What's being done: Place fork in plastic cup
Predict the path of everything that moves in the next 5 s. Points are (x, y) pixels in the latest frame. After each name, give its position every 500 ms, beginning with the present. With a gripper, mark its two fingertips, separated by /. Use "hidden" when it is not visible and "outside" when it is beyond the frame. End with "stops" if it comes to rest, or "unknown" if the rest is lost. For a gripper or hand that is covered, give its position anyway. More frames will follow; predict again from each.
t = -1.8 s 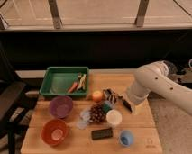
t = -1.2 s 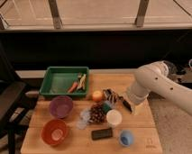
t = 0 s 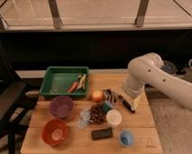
robot's right gripper: (132, 110)/(116, 94) (122, 93)/(103, 84) (109, 87)/(90, 82) (102, 87)/(82, 82) (101, 87)/(82, 82) (98, 80)/(79, 77) (93, 76)/(75, 75) (86, 74)/(69, 72) (84, 73)/(67, 71) (83, 73)/(67, 71) (78, 73)/(62, 73)

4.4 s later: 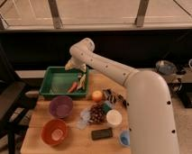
metal fork: (78, 81) (78, 81) (78, 81) (78, 81) (78, 81) (78, 81) (77, 82) (74, 83) (72, 84) (72, 82) (72, 81)
red chili pepper: (73, 87) (73, 87) (73, 87) (73, 87) (73, 87) (73, 87) (72, 87) (70, 87) (69, 87) (68, 85) (68, 84)
robot's right gripper: (84, 73)/(67, 71) (78, 73)/(61, 73) (78, 75)/(62, 74) (79, 77)/(64, 76) (78, 81)/(63, 79) (78, 84)/(63, 81) (78, 85)/(65, 82) (73, 84)/(69, 84) (72, 85)/(71, 85) (71, 82)/(70, 82) (71, 76)/(70, 75)

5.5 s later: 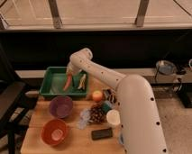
metal fork: (73, 80) (72, 80) (72, 80) (72, 81) (72, 81) (72, 81) (72, 81) (72, 81) (71, 81) (70, 83) (69, 84)
red chili pepper: (68, 82) (67, 84) (66, 86) (65, 87) stops
robot's right gripper: (71, 76)/(70, 75) (76, 79)/(65, 77) (76, 80)/(64, 78) (71, 80)/(69, 80) (73, 81)/(67, 80) (78, 82)/(62, 80) (78, 82)/(61, 80) (78, 84)/(62, 81) (75, 85)/(64, 83) (70, 86)/(69, 85) (70, 85)/(69, 85)

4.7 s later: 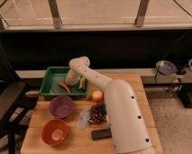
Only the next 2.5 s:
metal fork: (70, 84) (69, 84) (72, 78) (76, 75) (81, 83) (83, 88)
robot's right gripper: (70, 86)/(69, 86) (70, 82)/(69, 81) (71, 76)/(70, 75) (78, 72)/(77, 71) (81, 78)/(80, 77) (88, 89)/(86, 88)

